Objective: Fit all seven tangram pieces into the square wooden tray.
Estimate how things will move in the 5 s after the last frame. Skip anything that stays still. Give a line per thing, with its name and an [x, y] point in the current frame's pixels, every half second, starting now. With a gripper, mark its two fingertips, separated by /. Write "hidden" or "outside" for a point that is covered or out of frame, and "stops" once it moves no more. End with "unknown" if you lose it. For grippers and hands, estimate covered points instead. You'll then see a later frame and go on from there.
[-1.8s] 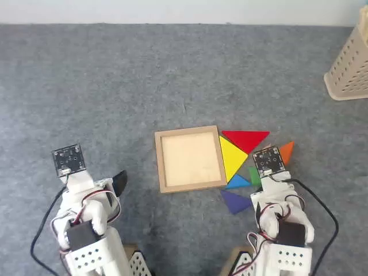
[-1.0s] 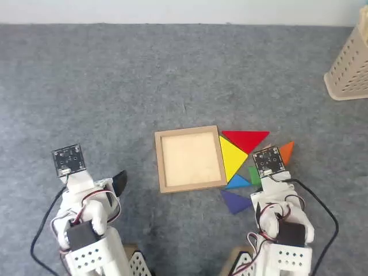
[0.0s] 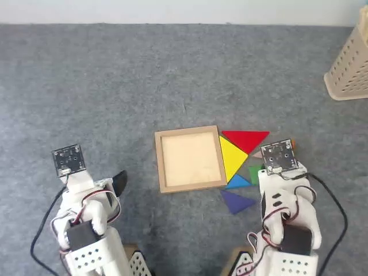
yellow large triangle: [232, 158] [232, 158] [232, 158] [232, 158] [232, 158] [233, 158] [237, 159] [239, 159] [240, 159] stops
red large triangle: [247, 140] [247, 140] [247, 140] [247, 140] hidden hidden hidden hidden hidden hidden [253, 135]
light blue small triangle: [237, 182] [237, 182] [237, 182] [237, 182] [237, 182] [239, 183] [241, 184] [244, 185] [245, 186] stops
right gripper: [271, 179]/[278, 178] [258, 152]/[268, 151] [237, 143]/[251, 139] [222, 153]/[240, 146] [227, 153]/[247, 146] [226, 155]/[247, 148] [230, 157]/[251, 150] [232, 159]/[253, 152] [233, 161]/[252, 153] stops

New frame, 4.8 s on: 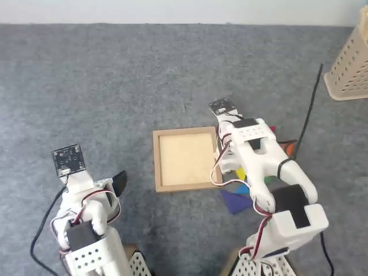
yellow large triangle: [243, 159] [243, 159] [242, 159] [242, 159] [243, 161] [244, 164] [244, 166] [242, 167] [240, 167] [236, 156] [236, 156]
light blue small triangle: [247, 187] [247, 187] [247, 187] [247, 187] [248, 189] [250, 191] stops
right gripper: [233, 165]/[251, 155] [234, 160]/[250, 151] [234, 158]/[250, 149] [233, 158]/[250, 151] [234, 159]/[251, 153] [237, 161]/[254, 155] [237, 163]/[255, 157] [235, 166]/[253, 159] [235, 166]/[251, 159] [233, 158]/[248, 152] [232, 157]/[247, 151]

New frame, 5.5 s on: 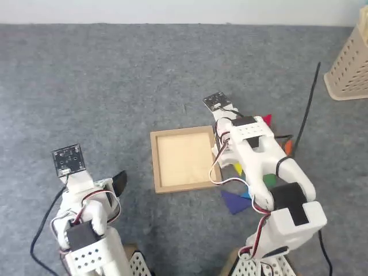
yellow large triangle: [239, 153] [242, 151] [243, 152] [244, 153] [243, 155] [242, 156] [242, 157] [247, 155] [248, 155] [250, 155] [250, 152]
right gripper: [231, 158]/[244, 150] [233, 147]/[248, 140] [235, 150]/[250, 144] [237, 152]/[253, 147] [236, 155]/[253, 149] [236, 154]/[253, 149] [237, 153]/[254, 147] [240, 148]/[258, 143] [243, 152]/[260, 148] [245, 156]/[260, 152] [246, 151]/[259, 147]

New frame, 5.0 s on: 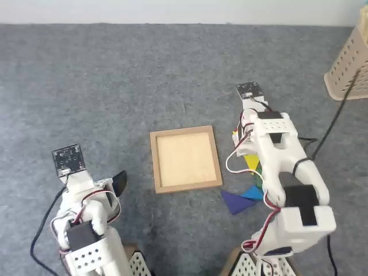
yellow large triangle: [250, 152] [250, 151] [250, 150] [251, 150] [251, 150] [252, 150] [249, 153] [242, 164] [241, 162] [238, 159] [244, 151]
right gripper: [246, 151]/[259, 147] [244, 151]/[258, 147] [244, 151]/[257, 146] [244, 149]/[257, 144] [244, 148]/[257, 143] [245, 149]/[257, 144] [242, 152]/[254, 147] [234, 162]/[250, 155] [233, 160]/[250, 153] [233, 154]/[250, 148] [233, 145]/[250, 140]

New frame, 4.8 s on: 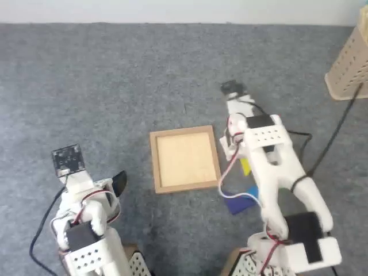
yellow large triangle: [243, 153] [247, 149] [247, 149] [247, 149] [247, 148] [246, 147] [245, 147] [244, 147] [243, 148] [232, 146] [207, 149]
right gripper: [236, 150]/[252, 144] [228, 139]/[247, 133] [243, 150]/[259, 142] [243, 148]/[259, 140] [243, 150]/[257, 140] [244, 150]/[255, 141] [243, 150]/[252, 143] [241, 150]/[249, 144] [239, 151]/[246, 146] [229, 147]/[236, 144] [203, 149]/[210, 146]

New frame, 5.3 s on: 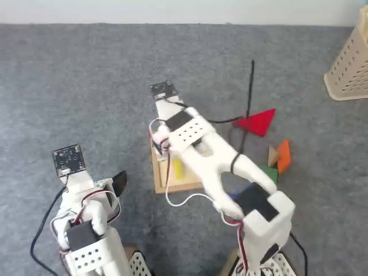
yellow large triangle: [178, 156] [181, 158] [184, 159] [182, 159] [179, 160] [176, 162] [175, 162] [174, 162] [167, 161] stops
right gripper: [174, 155]/[181, 153] [177, 150]/[189, 147] [188, 147]/[205, 143] [206, 146]/[224, 142] [207, 147]/[224, 143] [207, 148]/[224, 144] [221, 142]/[237, 138] [190, 160]/[201, 154] [185, 158]/[193, 152] [195, 149]/[204, 144] [209, 150]/[218, 147]

